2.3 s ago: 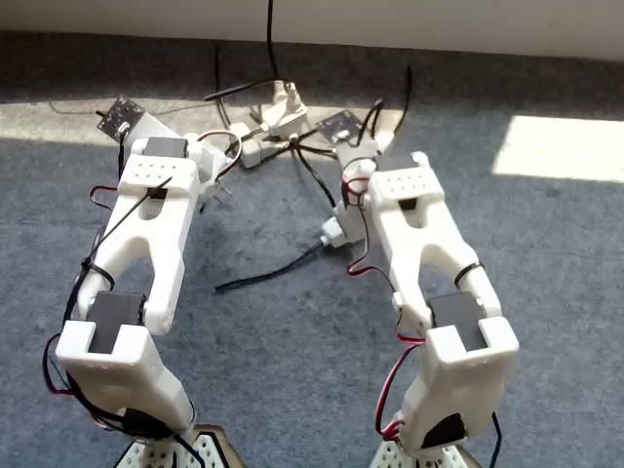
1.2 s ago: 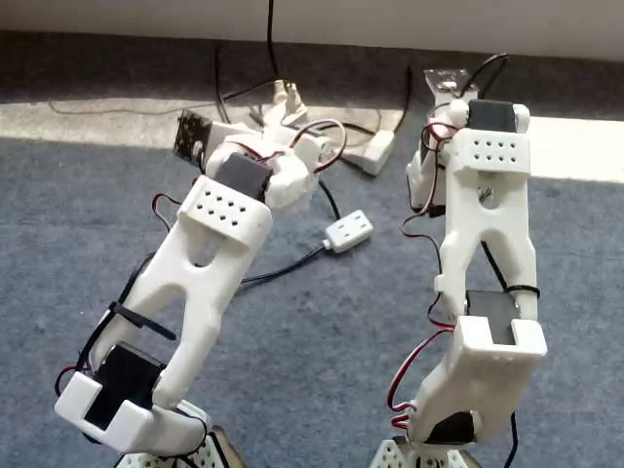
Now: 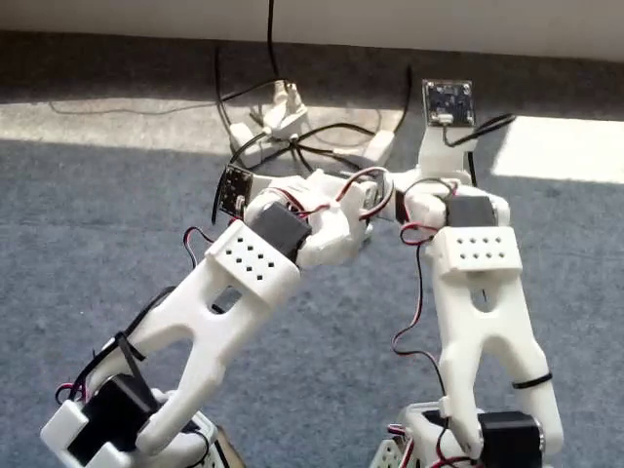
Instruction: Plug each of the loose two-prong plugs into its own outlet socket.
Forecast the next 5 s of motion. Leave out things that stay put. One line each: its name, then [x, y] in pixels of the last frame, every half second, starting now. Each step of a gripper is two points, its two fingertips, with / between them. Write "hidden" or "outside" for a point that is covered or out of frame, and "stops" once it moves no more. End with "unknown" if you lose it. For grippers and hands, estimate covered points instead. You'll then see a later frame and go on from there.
white two-prong plug with black cord: [361, 187] [361, 184] [361, 182] [362, 182] [367, 195] [370, 201] [361, 194] [356, 196] [360, 210] [365, 210] [365, 210]
left gripper: [358, 196]/[365, 177] [358, 193]/[364, 175] [358, 190]/[364, 172] [359, 191]/[365, 172] [363, 203]/[371, 184] [366, 209]/[374, 191] [356, 201]/[365, 182] [351, 203]/[361, 185] [354, 217]/[366, 198] [360, 218]/[371, 200] [360, 217]/[371, 200]
right gripper: [410, 197]/[420, 197] [403, 204]/[413, 204] [396, 212]/[406, 212] [393, 222]/[402, 222] [411, 240]/[421, 240] [437, 233]/[447, 235] [410, 213]/[421, 213] [389, 220]/[399, 219] [401, 228]/[411, 228] [414, 237]/[424, 237] [431, 250]/[441, 251]

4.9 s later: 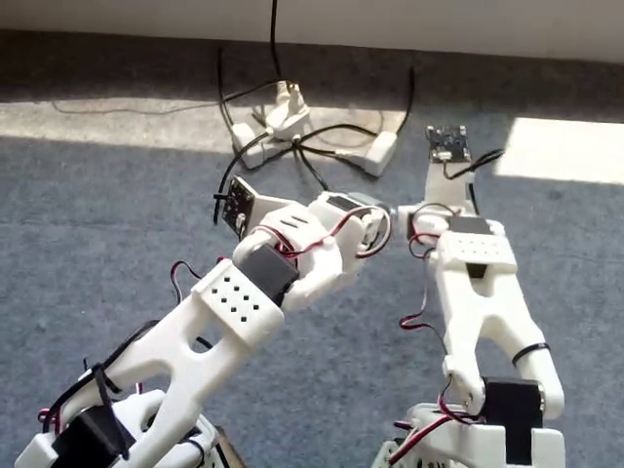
white outlet socket with black cord: [348, 231] [349, 232] [349, 232] [349, 232] [349, 232] [348, 232] [348, 232] [348, 232] [348, 231] [347, 232] [336, 243]
white two-prong plug with black cord: [370, 211] [347, 207] [345, 214] [343, 190] [347, 193] [354, 204] [359, 213] [358, 213] [357, 209] [356, 215] [347, 230]
left gripper: [365, 218]/[375, 201] [340, 213]/[353, 196] [337, 220]/[355, 209] [333, 190]/[354, 194] [338, 190]/[357, 201] [346, 200]/[363, 214] [351, 208]/[368, 224] [351, 208]/[367, 224] [349, 204]/[366, 219] [348, 210]/[365, 225] [338, 225]/[356, 240]
right gripper: [424, 245]/[434, 245] [459, 273]/[468, 277] [455, 275]/[464, 279] [457, 273]/[465, 277] [457, 272]/[466, 277] [457, 272]/[466, 277] [457, 272]/[466, 277] [457, 272]/[466, 277] [457, 272]/[466, 277] [457, 272]/[466, 277] [481, 277]/[488, 283]

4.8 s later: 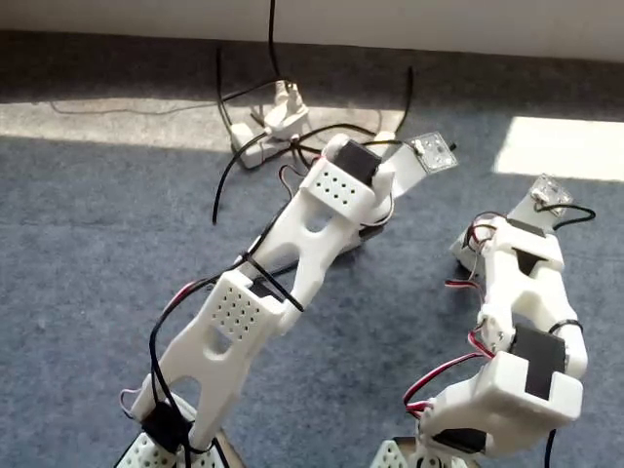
white outlet socket with black cord: [344, 234] [325, 257] [313, 268] [303, 275] [293, 282] [280, 283] [279, 283] [281, 232] [285, 162] [300, 139] [304, 138]
white two-prong plug with black cord: [354, 220] [336, 244] [325, 254] [314, 261] [304, 267] [292, 268] [291, 268] [292, 215] [298, 143] [314, 121] [321, 121]
left gripper: [345, 215]/[363, 231] [328, 239]/[345, 254] [316, 250]/[334, 263] [306, 256]/[324, 269] [295, 263]/[314, 275] [283, 266]/[302, 278] [282, 266]/[302, 278] [284, 213]/[304, 224] [288, 141]/[309, 151] [304, 117]/[324, 128] [305, 114]/[331, 129]
right gripper: [464, 272]/[473, 278] [506, 284]/[511, 292] stops

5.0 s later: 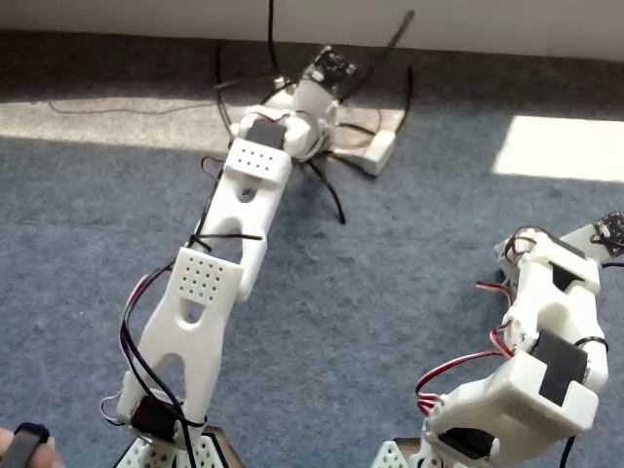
white outlet socket with black cord: [304, 138] [319, 135] stops
white two-prong plug with black cord: [321, 121] [342, 127] stops
left gripper: [305, 114]/[331, 129] [290, 92]/[326, 106] [216, 52]/[272, 46] [93, 93]/[132, 97] [126, 169]/[155, 172] [159, 246]/[178, 247] [192, 323]/[202, 322] [193, 332]/[203, 332] stops
right gripper: [506, 284]/[511, 292] [504, 283]/[509, 291] [491, 270]/[497, 278] [447, 190]/[455, 195] [427, 222]/[436, 225] [408, 254]/[417, 255] [389, 287]/[398, 286] [400, 323]/[409, 323] [409, 325]/[418, 326] stops

